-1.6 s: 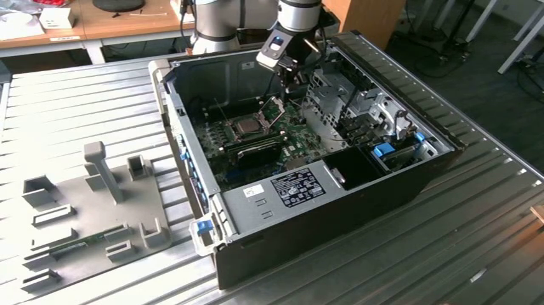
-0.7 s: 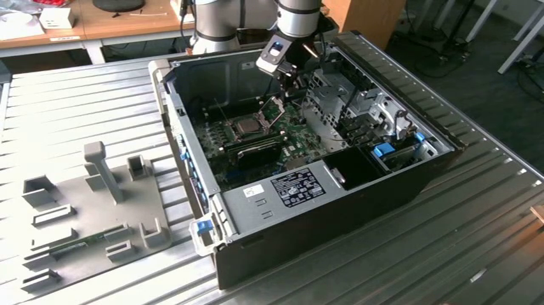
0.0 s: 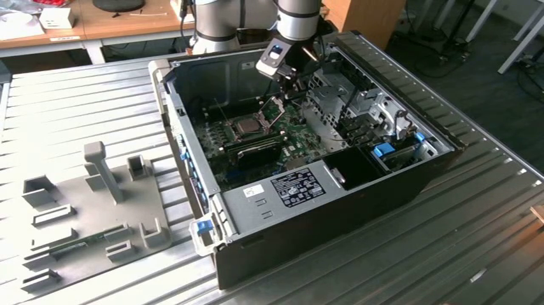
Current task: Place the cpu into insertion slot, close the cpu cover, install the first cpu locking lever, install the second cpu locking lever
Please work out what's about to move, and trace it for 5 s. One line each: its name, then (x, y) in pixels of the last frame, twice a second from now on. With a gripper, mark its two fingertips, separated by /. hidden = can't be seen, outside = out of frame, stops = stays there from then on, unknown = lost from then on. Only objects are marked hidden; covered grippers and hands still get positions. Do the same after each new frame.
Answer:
gripper: (286, 103)/(286, 103) (286, 103)/(286, 103) (285, 103)/(285, 103) (284, 104)/(284, 104) (284, 104)/(284, 104) (283, 104)/(283, 104) (281, 105)/(281, 105) (281, 105)/(281, 105) (281, 105)/(281, 105) (278, 106)/(277, 106) (273, 107)/(273, 107)

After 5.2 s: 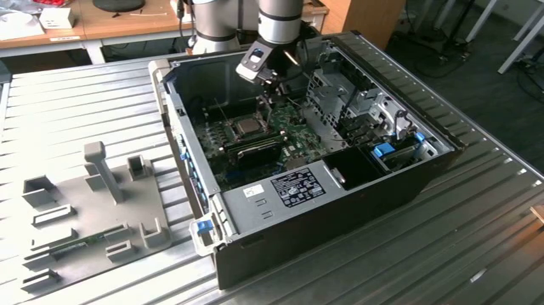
metal CPU socket cover: (263, 111) (252, 122) (247, 127) stops
gripper: (271, 108)/(271, 107) (266, 109)/(266, 109) (264, 109)/(264, 109) (264, 109)/(264, 109) (264, 109)/(264, 109) (263, 110)/(263, 110) (259, 111)/(259, 111) stops

